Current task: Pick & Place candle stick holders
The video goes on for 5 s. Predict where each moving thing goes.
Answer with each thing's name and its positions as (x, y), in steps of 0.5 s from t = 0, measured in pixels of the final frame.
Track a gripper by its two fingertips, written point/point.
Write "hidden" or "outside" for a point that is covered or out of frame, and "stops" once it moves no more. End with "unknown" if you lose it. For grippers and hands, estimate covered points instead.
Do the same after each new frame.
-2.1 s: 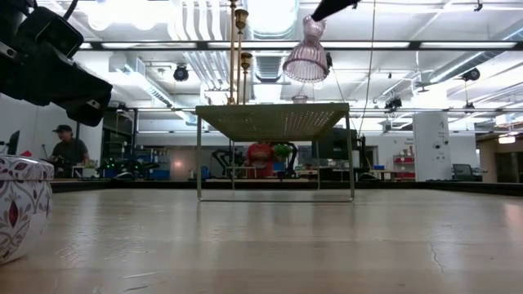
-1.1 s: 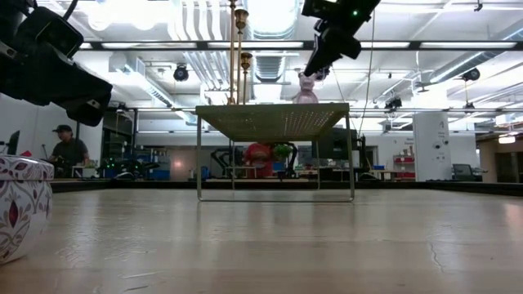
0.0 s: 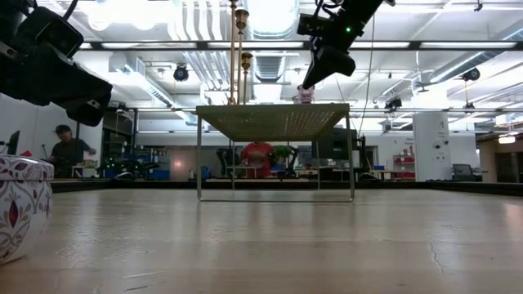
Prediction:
white floral patterned candle bowl: (13, 209) (13, 209) (13, 209) (13, 209) (13, 209) (13, 209) (13, 209) (13, 209) (10, 210) (6, 211) (2, 212)
robot's left gripper: (108, 86)/(107, 86) (108, 86)/(107, 86) (108, 86)/(107, 86) (108, 86)/(107, 86) (108, 86)/(107, 86) (108, 86)/(107, 86) (108, 88)/(107, 87) (108, 90)/(106, 89) (107, 92)/(106, 91) (106, 95)/(105, 94) (106, 97)/(105, 96)
robot's right gripper: (304, 88)/(304, 88) (304, 88)/(304, 88) (303, 87)/(303, 87) (302, 87)/(302, 85) (303, 54)/(303, 52) outside/(285, 3) outside/(199, 30) (122, 81)/(133, 119) (48, 19)/(78, 89) outside outside

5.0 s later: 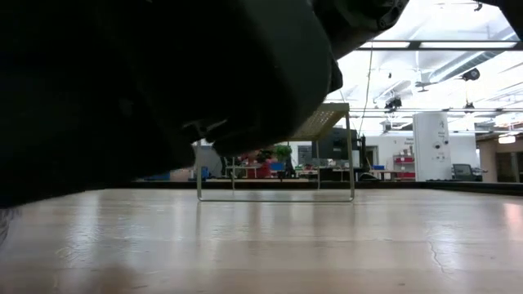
white floral patterned candle bowl: (2, 212) (2, 208) (6, 164) hidden hidden hidden (297, 69) (278, 87) (273, 101) stops
robot's left gripper: (106, 97)/(105, 96) (106, 99)/(104, 98) (106, 99)/(104, 98) (105, 100)/(104, 100) (104, 103)/(103, 102) (104, 104)/(103, 104) stops
robot's right gripper: outside outside outside outside outside outside (291, 43)/(294, 61) (265, 83)/(274, 93) (261, 90)/(271, 100) stops

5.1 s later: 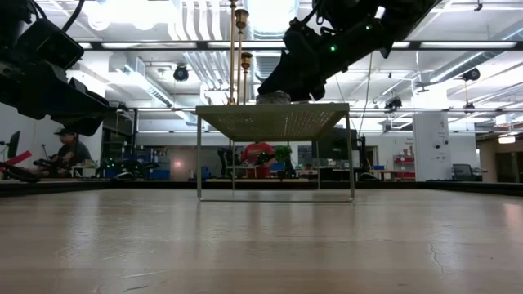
robot's left gripper: (103, 108)/(102, 107) (103, 109)/(102, 108) (115, 110)/(114, 110) (121, 20)/(120, 19) (144, 8)/outside (129, 10)/outside outside outside outside outside outside
robot's right gripper: (259, 91)/(271, 102) (283, 53)/(288, 71) outside/(313, 2) outside (335, 8)/(335, 8) (341, 5)/(341, 5) stops

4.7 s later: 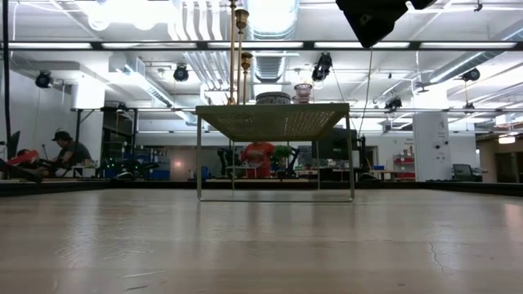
pink ribbed glass candle holder: hidden hidden hidden (254, 152) (323, 159) (349, 162) (351, 165) stops
robot's left gripper: outside outside (128, 116)/(128, 112) (242, 115)/(245, 111) (306, 127)/(309, 123) (325, 130)/(328, 127) (335, 124)/(345, 114) (330, 78)/(339, 64) outside outside (148, 30)/(147, 30)
robot's right gripper: (341, 5)/(341, 5) (341, 7)/(341, 7) (371, 14)/(371, 14) (392, 12)/(392, 12) (394, 31)/(394, 31) (437, 3)/(437, 3) (437, 23)/(437, 23) (447, 59)/(447, 59) (449, 70)/(449, 70) (442, 59)/(429, 68) (448, 90)/(413, 111)

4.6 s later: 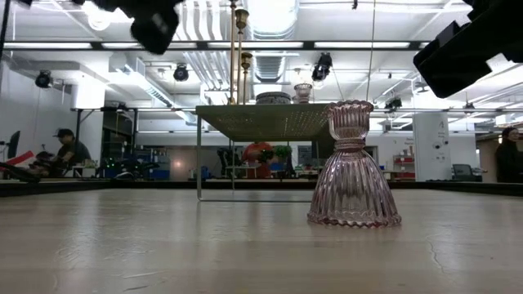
pink ribbed glass candle holder: (352, 167) (352, 167) (352, 167) (352, 167) (352, 167) (352, 167) (352, 167) (351, 165) (347, 154) (343, 139) (355, 76)
robot's left gripper: outside (139, 35)/(138, 34) (114, 43)/(114, 43) (101, 53)/(101, 53) (101, 66)/(100, 65) stops
robot's right gripper: (443, 56)/(423, 72) (447, 103)/(412, 120) (445, 100)/(412, 121) (429, 144)/(395, 152) (415, 147)/(382, 156) (372, 151)/(348, 156) (346, 138)/(331, 147) (337, 132)/(325, 140) (329, 125)/(323, 130) (325, 109)/(319, 116) (337, 46)/(328, 61)

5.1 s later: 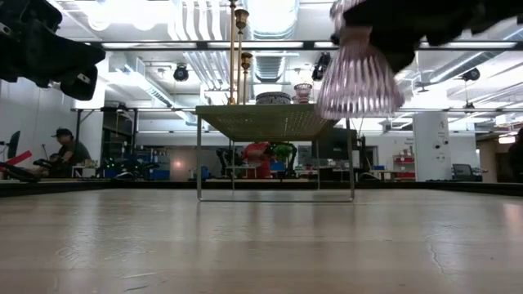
pink ribbed glass candle holder: (358, 61) (354, 44) (349, 27) (341, 20) (321, 54) (312, 73) (312, 85) (312, 88) (308, 91) (303, 93) (303, 93)
robot's right gripper: (343, 27)/(334, 43) outside outside outside/(335, 8) (310, 33)/(311, 40) (301, 56)/(303, 62) (302, 69)/(305, 73) (304, 73)/(307, 78) (299, 80)/(303, 85) (294, 86)/(298, 91) (292, 83)/(299, 90)

